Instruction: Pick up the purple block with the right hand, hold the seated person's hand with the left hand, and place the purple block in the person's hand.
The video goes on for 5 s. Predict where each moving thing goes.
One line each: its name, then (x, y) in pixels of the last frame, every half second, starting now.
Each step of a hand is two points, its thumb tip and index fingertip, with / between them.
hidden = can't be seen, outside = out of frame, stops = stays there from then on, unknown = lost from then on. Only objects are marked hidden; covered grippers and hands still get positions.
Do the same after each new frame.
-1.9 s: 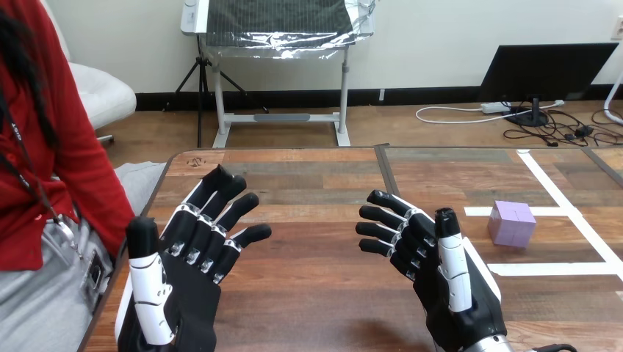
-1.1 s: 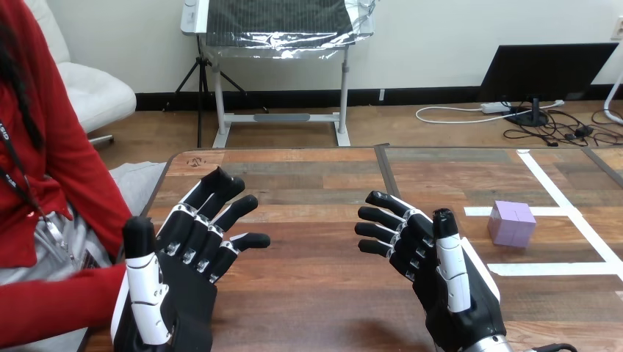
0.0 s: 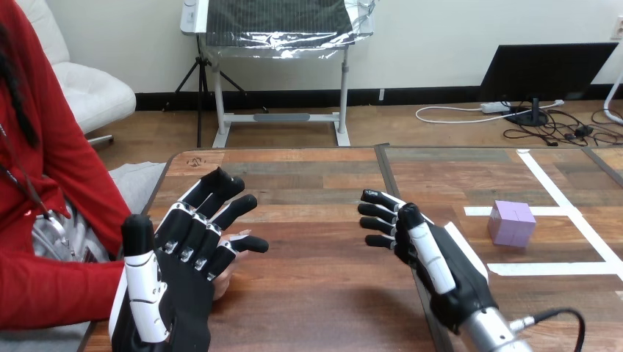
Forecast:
right robot hand: (407, 208)/(364, 194) (411, 197)/(387, 188) (417, 183)/(409, 180) (428, 168)/(427, 166) (437, 150)/(444, 148) (451, 123)/(464, 121) (462, 109)/(485, 103) (468, 122)/(495, 116) (462, 145)/(494, 136) (458, 165)/(493, 156) (458, 180)/(492, 176)

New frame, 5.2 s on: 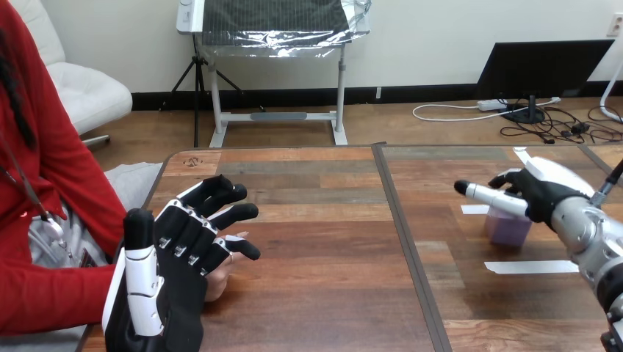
purple block: (511, 224) (509, 224) (505, 229) (503, 236) stops
left robot hand: (138, 214)/(226, 181) (138, 214)/(226, 181) (139, 214)/(228, 182) (141, 214)/(231, 185) (141, 214)/(232, 186) (142, 214)/(233, 187) stops
right robot hand: (458, 186)/(492, 184) (460, 185)/(494, 185) (462, 181)/(497, 185) (462, 178)/(500, 185) (463, 176)/(500, 184) (464, 174)/(501, 182) (465, 161)/(502, 172) (467, 150)/(504, 162) (473, 140)/(510, 155) (478, 135)/(515, 151) (466, 150)/(503, 160)

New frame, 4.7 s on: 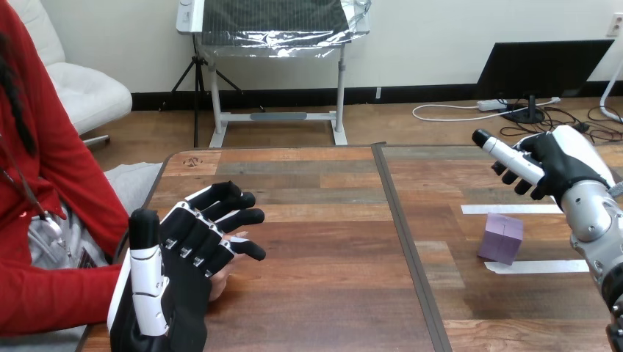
left robot hand: (144, 214)/(236, 189) (144, 215)/(237, 189) (144, 215)/(237, 189) (145, 215)/(238, 190) (146, 215)/(240, 191) (147, 216)/(241, 192) (148, 217)/(243, 193) (148, 217)/(244, 195) (146, 217)/(244, 197) (147, 217)/(246, 201) (149, 216)/(248, 204)
right robot hand: (477, 135)/(514, 151) (458, 160)/(495, 166) (452, 185)/(489, 175) (450, 205)/(489, 179) (452, 215)/(492, 180) (456, 228)/(491, 186) (464, 244)/(490, 194) (474, 256)/(492, 201) (480, 265)/(495, 209) (484, 269)/(496, 213) (487, 271)/(497, 215)

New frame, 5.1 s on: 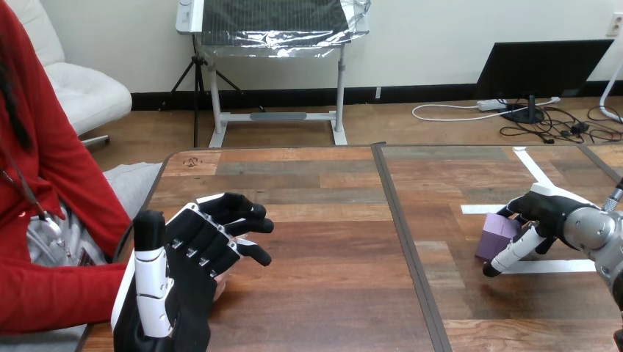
left robot hand: (149, 216)/(248, 205) (150, 216)/(250, 207) (149, 214)/(247, 205) (150, 213)/(247, 204) (149, 213)/(247, 204) (149, 212)/(246, 204) (147, 212)/(246, 205) (147, 212)/(245, 205) (145, 211)/(245, 205) (143, 211)/(242, 205) (141, 211)/(235, 204)
right robot hand: (488, 271)/(497, 215) (490, 269)/(499, 216) (491, 264)/(498, 217) (494, 256)/(499, 219) (493, 253)/(499, 221) (493, 253)/(500, 222) (492, 254)/(500, 222) stops

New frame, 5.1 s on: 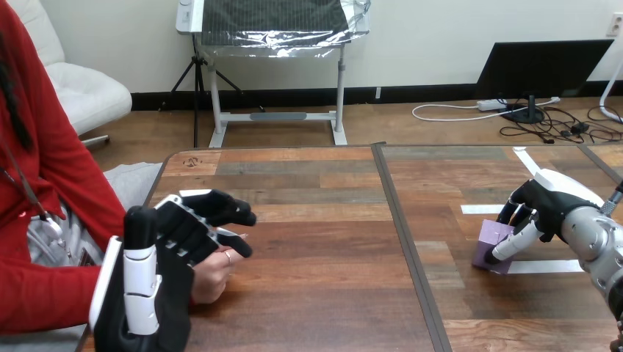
purple block: (494, 247) (489, 245) (485, 237) (482, 229) (480, 225) (479, 222) (474, 217) (472, 210) stops
left robot hand: (140, 211)/(234, 204) (135, 206)/(208, 194) (157, 211)/(188, 179) (178, 217)/(167, 163) (207, 263)/(169, 179) (205, 292)/(183, 201) (206, 299)/(197, 209) (206, 301)/(205, 213) (198, 306)/(202, 219) (191, 317)/(200, 229) (187, 320)/(200, 236)
right robot hand: (489, 258)/(498, 224) (483, 256)/(493, 221) (478, 248)/(489, 213) (474, 240)/(485, 205) (472, 235)/(484, 200) (471, 232)/(482, 198) (465, 229)/(477, 193) (463, 222)/(475, 187) stops
human hand: (246, 235)/(242, 254) (246, 236)/(242, 254) (248, 238)/(243, 255) (249, 239)/(244, 256) (250, 242)/(245, 259) (253, 249)/(246, 264) (253, 252)/(247, 266) (253, 252)/(247, 266) (253, 253)/(248, 266) (254, 254)/(249, 267) (258, 257)/(253, 271)

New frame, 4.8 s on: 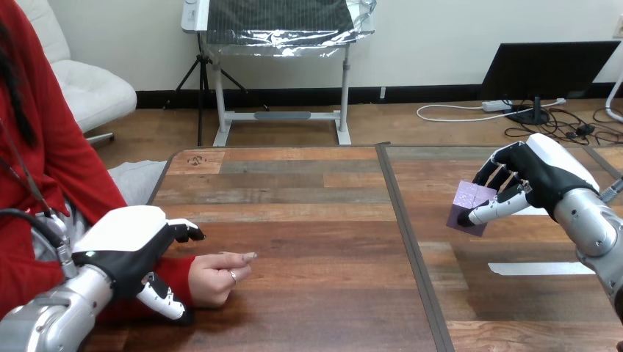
left robot hand: (188, 320)/(200, 235) (187, 321)/(200, 237) (187, 320)/(199, 242) (188, 319)/(198, 246) (192, 317)/(198, 248) (198, 314)/(198, 249) (206, 309)/(202, 250) (210, 308)/(205, 250) (213, 307)/(207, 250) (216, 305)/(209, 247) (221, 290)/(213, 231)
human hand: (255, 255)/(250, 268) (263, 261)/(256, 274) (268, 263)/(260, 276) (273, 266)/(263, 279) (276, 265)/(265, 278) (278, 263)/(267, 277) (282, 263)/(270, 278) (285, 260)/(273, 275) (287, 255)/(276, 271) (290, 252)/(281, 267) (296, 235)/(290, 252)

